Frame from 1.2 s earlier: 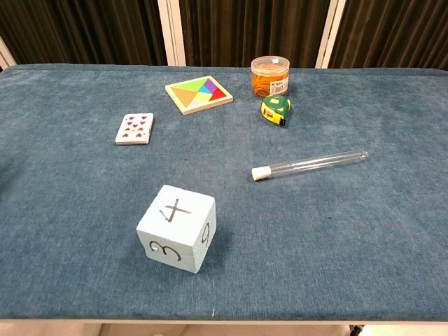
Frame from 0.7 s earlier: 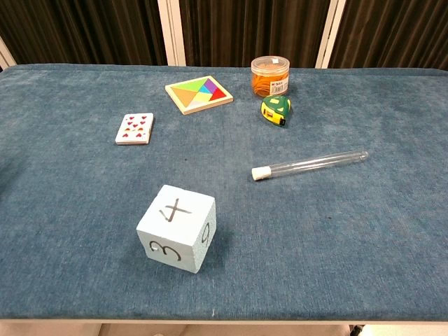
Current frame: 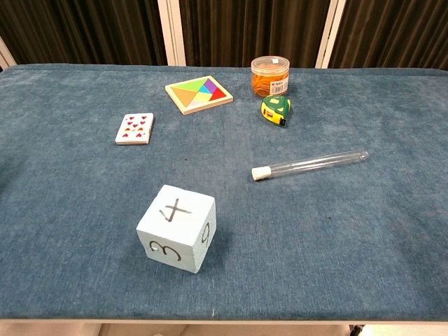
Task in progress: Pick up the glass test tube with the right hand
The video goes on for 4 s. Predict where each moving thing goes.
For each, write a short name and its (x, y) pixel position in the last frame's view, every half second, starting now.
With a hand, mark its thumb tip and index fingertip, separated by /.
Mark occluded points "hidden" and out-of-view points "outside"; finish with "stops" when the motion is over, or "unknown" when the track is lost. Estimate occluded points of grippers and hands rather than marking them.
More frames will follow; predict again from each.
glass test tube with white stopper: (310, 165) (310, 165) (310, 165) (310, 165) (309, 163) (308, 162) (304, 158) (291, 132) (278, 99)
five-fingered robot hand: outside (322, 148)/(302, 122) (313, 158)/(294, 134) (306, 170)/(289, 151) (300, 171)/(289, 160) (293, 172)/(285, 162) (286, 170)/(280, 162) (273, 145)/(267, 138) (260, 113)/(253, 103)

